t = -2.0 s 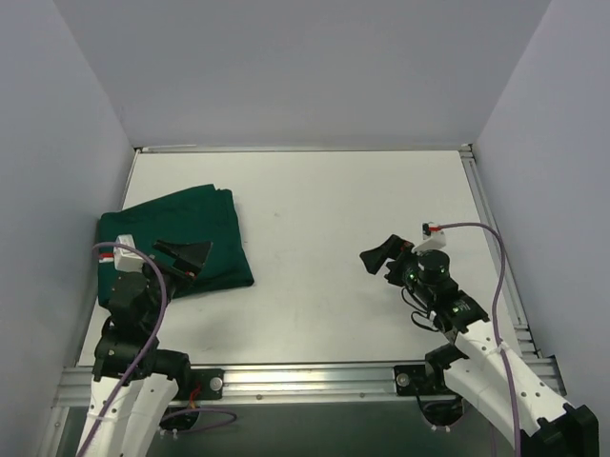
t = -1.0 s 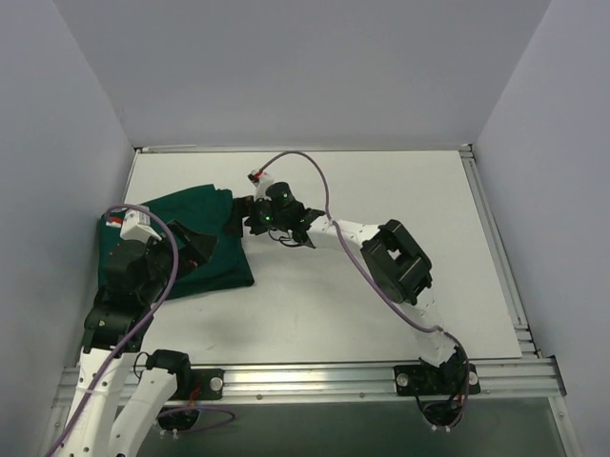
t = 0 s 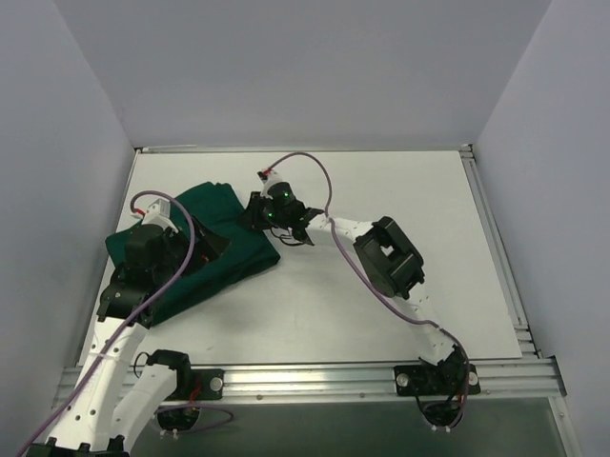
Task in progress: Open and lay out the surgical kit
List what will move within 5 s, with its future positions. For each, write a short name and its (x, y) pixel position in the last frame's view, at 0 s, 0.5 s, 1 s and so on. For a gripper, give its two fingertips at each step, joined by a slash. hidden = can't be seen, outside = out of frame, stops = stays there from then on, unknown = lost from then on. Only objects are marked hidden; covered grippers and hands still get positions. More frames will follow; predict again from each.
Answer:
green surgical drape: (193, 248) (271, 225) (298, 219) (316, 215) stops
left gripper: (230, 242)/(204, 266) (250, 238)/(226, 258) (287, 218)/(271, 245) (328, 195)/(320, 231) (363, 202)/(358, 237) (389, 217)/(384, 246) (389, 225)/(384, 249) (389, 229)/(382, 250) (383, 217)/(375, 244) (377, 206)/(368, 239) (386, 214)/(375, 246)
right gripper: (241, 221)/(246, 226) (321, 214)/(326, 220) (357, 209)/(370, 218) (386, 203)/(407, 217) (398, 211)/(425, 229) (406, 221)/(436, 242) (414, 220)/(444, 244) (420, 219)/(449, 246) (418, 217)/(446, 243) (415, 215)/(443, 241) (422, 214)/(447, 241)

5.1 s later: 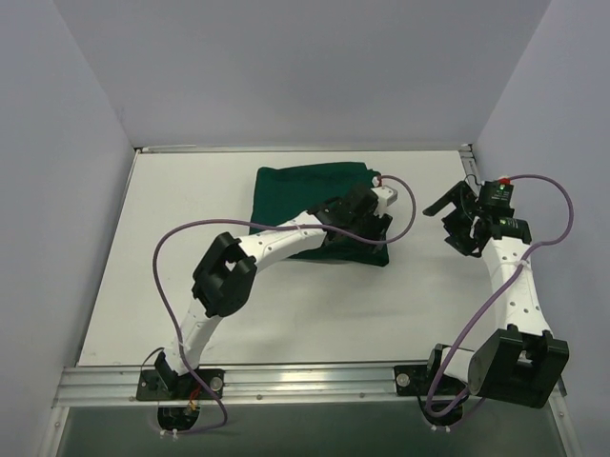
green surgical drape: (320, 214) (320, 214) (299, 209) (279, 207) (271, 211) (263, 215) stops
left gripper: (390, 218)/(377, 249) (382, 222)/(377, 234) (259, 194)/(256, 199) (165, 180)/(159, 187) (171, 208)/(154, 225) (177, 236)/(150, 261) (179, 237)/(151, 262) stops
right gripper: (424, 213)/(448, 242) (422, 217)/(446, 245) (362, 199)/(387, 217) (306, 188)/(330, 200) (278, 197)/(293, 218) (251, 206)/(258, 235) (249, 209)/(258, 238) (248, 212)/(258, 242) (255, 203)/(263, 232) (260, 195)/(267, 222) (248, 203)/(255, 233)

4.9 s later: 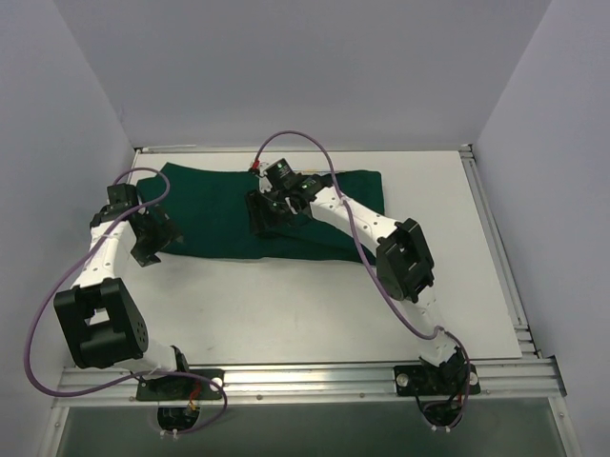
green surgical drape: (263, 215) (263, 215) (263, 215) (266, 213) (304, 217) (313, 218) stops
left gripper: (182, 239)/(155, 263) (182, 239)/(156, 263) (183, 239)/(157, 263) (184, 239)/(158, 263) (185, 232)/(157, 256) (190, 234)/(167, 250) (190, 237)/(166, 254) (190, 236)/(162, 257) (189, 224)/(159, 247) stops
right gripper: (248, 202)/(254, 232) (253, 208)/(260, 236) (260, 218)/(264, 231) (364, 185)/(368, 190) (407, 172)/(423, 184) (387, 195)/(407, 206) (380, 187)/(400, 196) (381, 172)/(402, 180) (401, 163)/(422, 173) (409, 166)/(429, 173) (414, 166)/(432, 172)

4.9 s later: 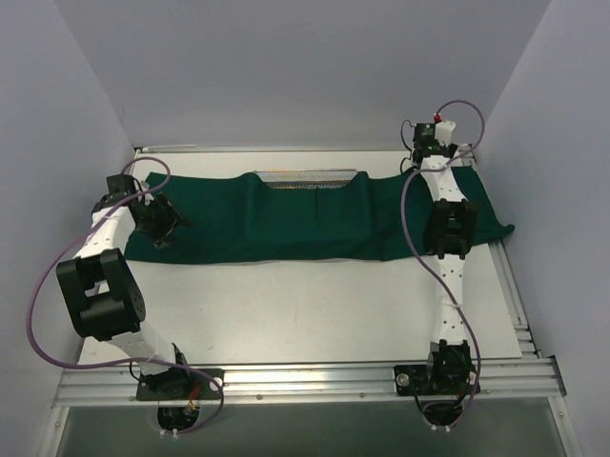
left gripper: (192, 225)/(160, 247) (192, 225)/(160, 247) (192, 224)/(160, 247) (199, 219)/(167, 246) (218, 203)/(188, 234) (238, 179)/(206, 205) (250, 172)/(218, 192) (255, 173)/(223, 193) (271, 174)/(240, 193) (273, 193)/(265, 198) (257, 200)/(251, 203)
right gripper: (414, 166)/(432, 172) (414, 166)/(431, 171) (423, 166)/(428, 168) (442, 193)/(447, 196) (443, 264)/(448, 269) (452, 278)/(457, 284) (460, 281)/(465, 287) (459, 281)/(463, 287) (459, 281)/(463, 287) (459, 281)/(464, 287) (462, 259)/(467, 264)

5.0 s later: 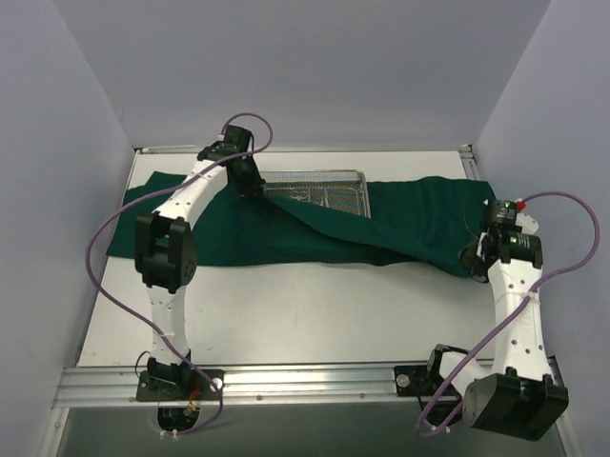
green surgical drape: (315, 226) (309, 240) (310, 269) (310, 269) (310, 269) (310, 269) (308, 258) (307, 248) stops
wire mesh instrument tray: (308, 209) (306, 209) (304, 209) (304, 209) (304, 209) (304, 209) (305, 202) (306, 196) stops
left gripper: (261, 194)/(255, 197) (203, 274)/(199, 279) (199, 295)/(170, 322) (210, 230)/(180, 239) (214, 220)/(185, 228) (215, 226)/(191, 232) (211, 219)/(190, 226) (205, 210)/(185, 218) (191, 189)/(167, 203) (195, 205)/(171, 219) (195, 206)/(172, 220)
right gripper: (462, 258)/(467, 264) (459, 265)/(464, 270) (443, 265)/(475, 290) (435, 241)/(462, 243) (404, 217)/(437, 225) (389, 218)/(426, 224) (387, 201)/(421, 207) (390, 189)/(421, 197) (418, 207)/(452, 219) (417, 257)/(454, 262) (415, 267)/(446, 271)

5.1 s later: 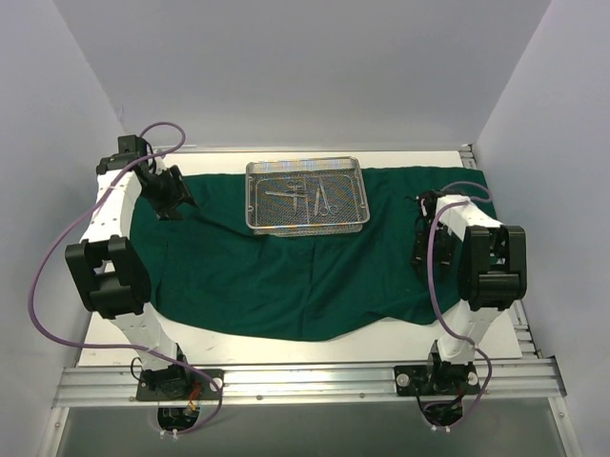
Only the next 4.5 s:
green surgical drape: (307, 248) (307, 248) (307, 249) (308, 250) (312, 252) (319, 255) stops
left gripper: (195, 206)/(173, 220) (196, 206)/(173, 220) (196, 206)/(173, 220) (196, 206)/(173, 221) (192, 214)/(169, 230) (182, 231)/(156, 250) (178, 239)/(151, 256) (172, 237)/(149, 251) (169, 234)/(147, 246) (170, 232)/(147, 244)
right gripper: (415, 268)/(444, 272) (418, 268)/(443, 272) (419, 268)/(442, 272) (428, 267)/(449, 272) (450, 261)/(469, 270) (467, 249)/(492, 267) (362, 215)/(398, 224) (348, 232)/(383, 235) stops

